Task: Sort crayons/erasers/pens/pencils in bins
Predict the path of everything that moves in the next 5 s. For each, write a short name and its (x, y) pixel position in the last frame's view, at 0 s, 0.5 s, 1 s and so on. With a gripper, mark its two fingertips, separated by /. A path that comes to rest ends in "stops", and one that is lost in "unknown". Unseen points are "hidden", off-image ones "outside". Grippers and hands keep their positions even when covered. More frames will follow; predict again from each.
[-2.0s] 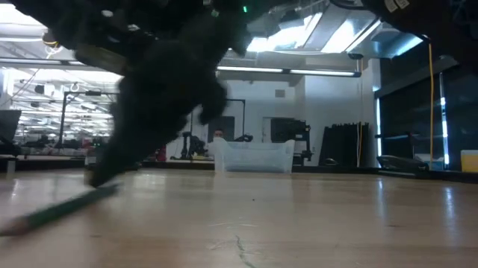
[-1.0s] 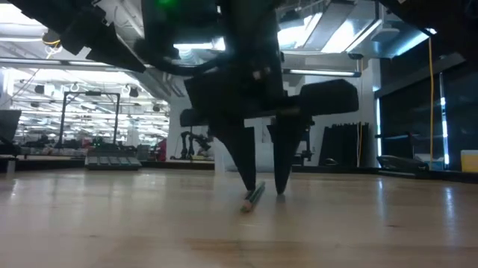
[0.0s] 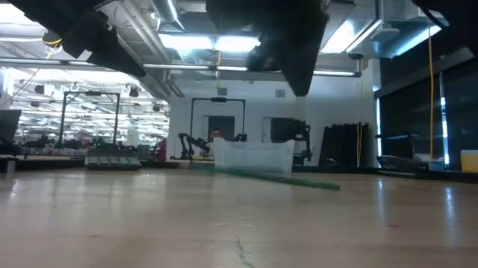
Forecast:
green pencil: (258, 176) (256, 181) (254, 187) (252, 193) (252, 193) (252, 193) (254, 192) (256, 193) (257, 189) stops
robot's left gripper: (142, 71)/(144, 74) (142, 73)/(144, 75) (137, 73)/(137, 76) (137, 72)/(139, 74) (134, 74)/(135, 77) (139, 74)/(142, 77) (139, 75)/(142, 77) (142, 78)/(145, 80) (150, 85)/(154, 88) (204, 30)/(206, 21) (218, 3)/outside
robot's right gripper: (304, 95)/(304, 95) (291, 57)/(289, 59) (231, 146)/(228, 146) (266, 232)/(260, 226) (235, 98)/(233, 103) (262, 166)/(257, 168) (262, 202)/(256, 200) (272, 211)/(271, 210) (262, 170)/(262, 170) (228, 117)/(228, 117) (267, 132)/(267, 132)

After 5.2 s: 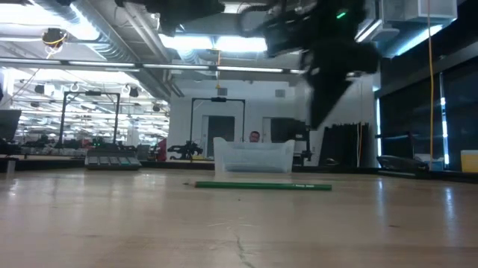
green pencil: (258, 186) (258, 186) (258, 186) (258, 186) (262, 186) (278, 184) (297, 182) (317, 180) (325, 181) (331, 181) (336, 182)
robot's left gripper: (224, 7)/outside (212, 83)/(214, 77) (196, 145)/(187, 146) (209, 160)/(196, 159) (216, 189)/(207, 192) (232, 138)/(229, 141) (235, 119)/(233, 122) (211, 39)/(211, 40) (207, 53)/(207, 56) (212, 50)/(212, 52) (212, 55)/(211, 57)
robot's right gripper: (308, 131)/(308, 131) (360, 70)/(360, 70) (257, 133)/(258, 136) (293, 194)/(291, 192) (297, 195)/(297, 195) (344, 129)/(344, 129) (345, 124)/(346, 123) (276, 153)/(281, 155) (275, 176)/(279, 177) (285, 188)/(287, 188) (304, 152)/(303, 151)

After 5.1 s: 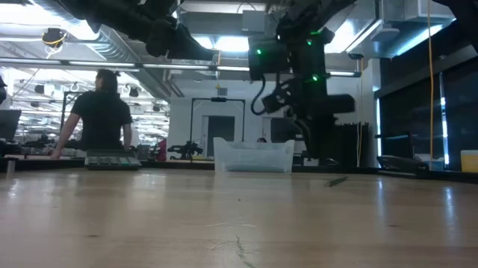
green pencil: (338, 182) (342, 181) (345, 169) (345, 154) hidden hidden hidden hidden hidden hidden hidden
robot's left gripper: (212, 56)/(211, 57) (215, 61)/(214, 63) (217, 71)/(217, 73) (218, 69)/(217, 72) (213, 80)/(212, 81) (215, 73)/(214, 73) (215, 73)/(213, 73) (214, 71)/(213, 73) (181, 43)/(178, 38) (71, 114)/(43, 102) outside
robot's right gripper: (314, 158)/(311, 157) (360, 186)/(353, 184) (361, 192)/(360, 192) (359, 139)/(359, 139) outside outside outside outside (224, 102)/(225, 102) (110, 128)/(111, 129) (53, 43)/(55, 46)

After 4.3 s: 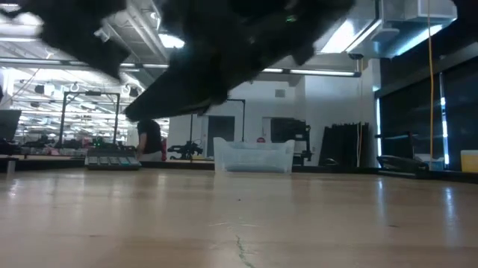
red pencil: hidden hidden hidden (45, 191) (123, 109) (143, 79) (161, 61) (190, 24) (196, 10) (194, 8) (194, 13)
robot's left gripper: (126, 79)/(113, 72) (6, 143)/outside outside outside (110, 115)/(110, 116) (136, 86)/(136, 86) (159, 61)/(159, 61) (201, 17)/(201, 17) (205, 3)/(205, 3) outside (206, 6)/(206, 5)
robot's right gripper: (127, 112)/(128, 113) (54, 48)/(56, 51) (49, 27)/(50, 30) (65, 18)/(65, 20) outside outside outside (213, 27)/(211, 34) (207, 4)/(205, 18) outside/(217, 5) outside

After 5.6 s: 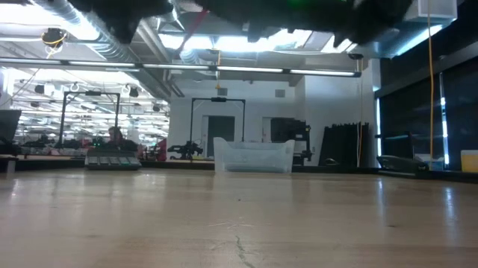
red pencil: (197, 21) (311, 47) (424, 72) hidden hidden hidden hidden hidden hidden hidden hidden
robot's left gripper: (176, 6)/outside (141, 104)/(131, 90) (118, 84)/(99, 60) outside outside (48, 143)/(13, 123) (177, 4)/outside (188, 39)/(184, 34) (145, 35)/(143, 33) (126, 31)/(126, 31) (115, 27)/(115, 27)
robot's right gripper: outside (227, 65)/(227, 67) (414, 92)/(413, 94) outside outside (433, 26)/(402, 40) outside (232, 21)/(228, 27) (303, 19)/(303, 19) (350, 19)/(350, 19) (379, 23)/(378, 24)

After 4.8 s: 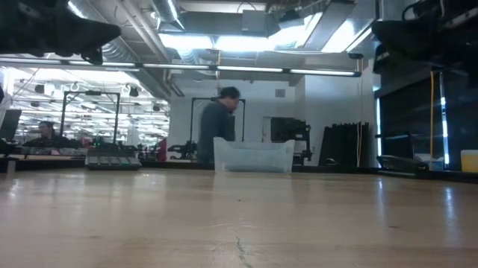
robot's left gripper: (119, 31)/(119, 31) (115, 34)/(115, 34) (115, 52)/(115, 52) stops
robot's right gripper: (371, 26)/(370, 26) (385, 27)/(384, 28) (396, 29)/(395, 29) (384, 42)/(383, 42) (382, 57)/(381, 57) stops

